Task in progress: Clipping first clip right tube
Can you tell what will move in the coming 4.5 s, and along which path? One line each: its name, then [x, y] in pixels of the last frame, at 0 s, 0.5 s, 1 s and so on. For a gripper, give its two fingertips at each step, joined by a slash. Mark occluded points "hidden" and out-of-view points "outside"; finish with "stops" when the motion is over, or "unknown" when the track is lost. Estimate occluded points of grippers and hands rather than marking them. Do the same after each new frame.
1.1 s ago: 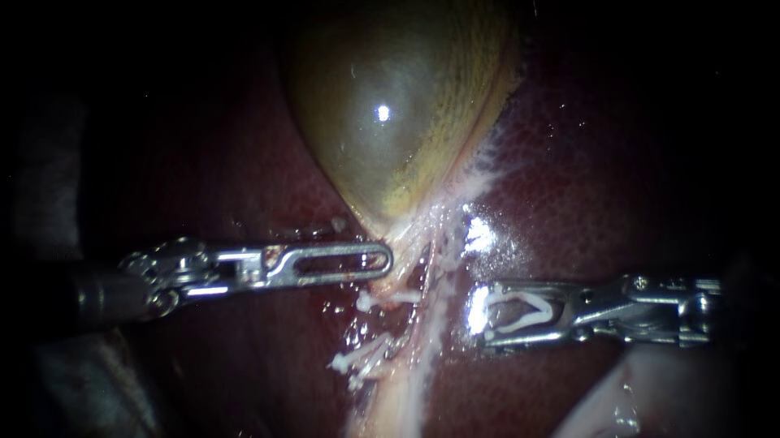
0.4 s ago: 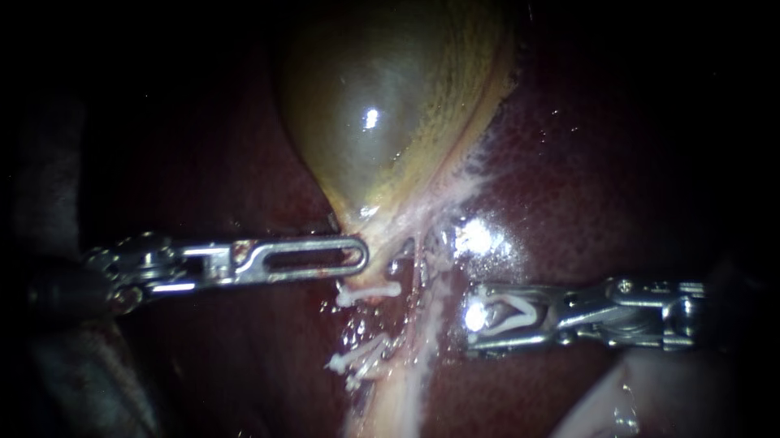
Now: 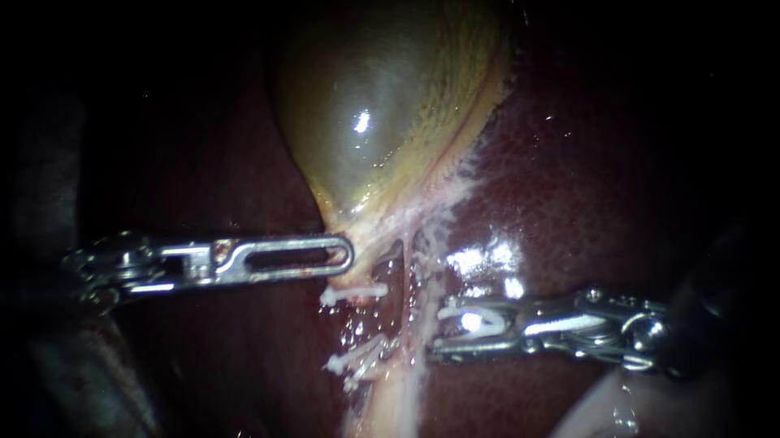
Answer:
white surgical clip: [474, 321] [450, 332] [439, 328] [419, 321] [416, 324] [411, 322] [405, 319] [402, 325] [400, 333] [402, 333]
right gripper: [442, 304]/[430, 355] [420, 318]/[408, 360] [413, 319]/[401, 355] [395, 312]/[382, 344] [391, 317]/[377, 348] [386, 317]/[372, 347] [380, 314]/[366, 344] [377, 323]/[365, 345] [374, 335]/[366, 348] [379, 336]/[373, 346]

